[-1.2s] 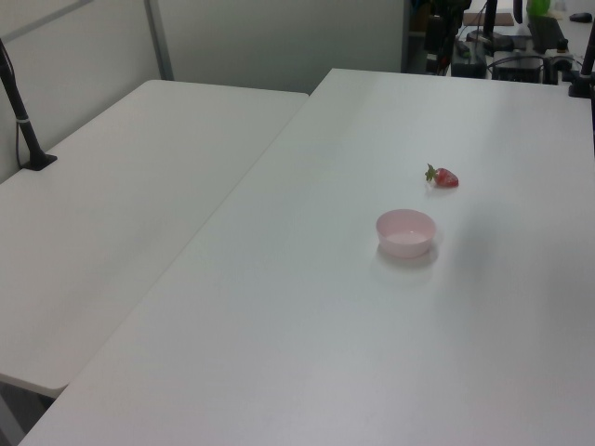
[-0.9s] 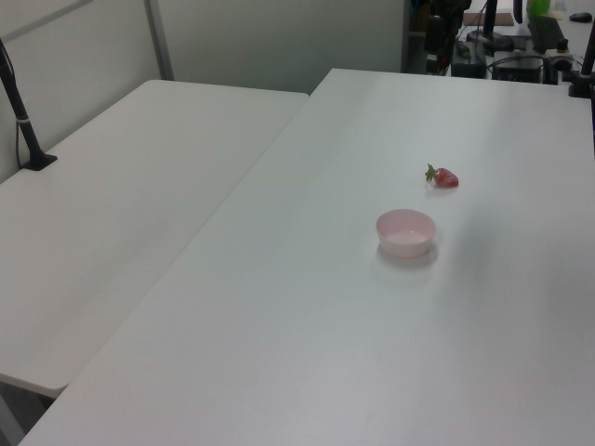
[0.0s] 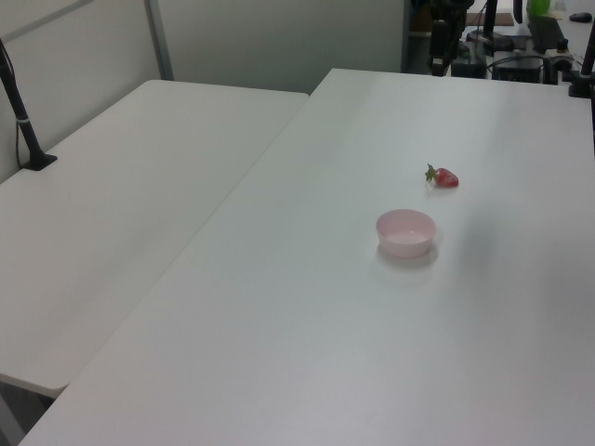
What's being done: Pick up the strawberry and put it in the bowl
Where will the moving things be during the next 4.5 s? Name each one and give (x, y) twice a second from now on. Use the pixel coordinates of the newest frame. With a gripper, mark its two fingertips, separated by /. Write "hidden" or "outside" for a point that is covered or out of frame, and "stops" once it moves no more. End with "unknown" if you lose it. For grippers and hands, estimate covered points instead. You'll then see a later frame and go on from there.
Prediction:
red strawberry: (443, 177) (443, 177) (443, 177) (443, 178) (443, 178) (435, 179) (414, 199) (400, 225) (404, 233) (404, 233)
gripper: (450, 60)/(438, 76) (442, 109)/(434, 133) (452, 151)/(445, 175) (453, 163)/(445, 185) (444, 177)/(438, 190) (441, 172)/(436, 182) (416, 201)/(411, 212) (401, 214)/(387, 232) (435, 113)/(413, 132) (465, 50)/(448, 65)

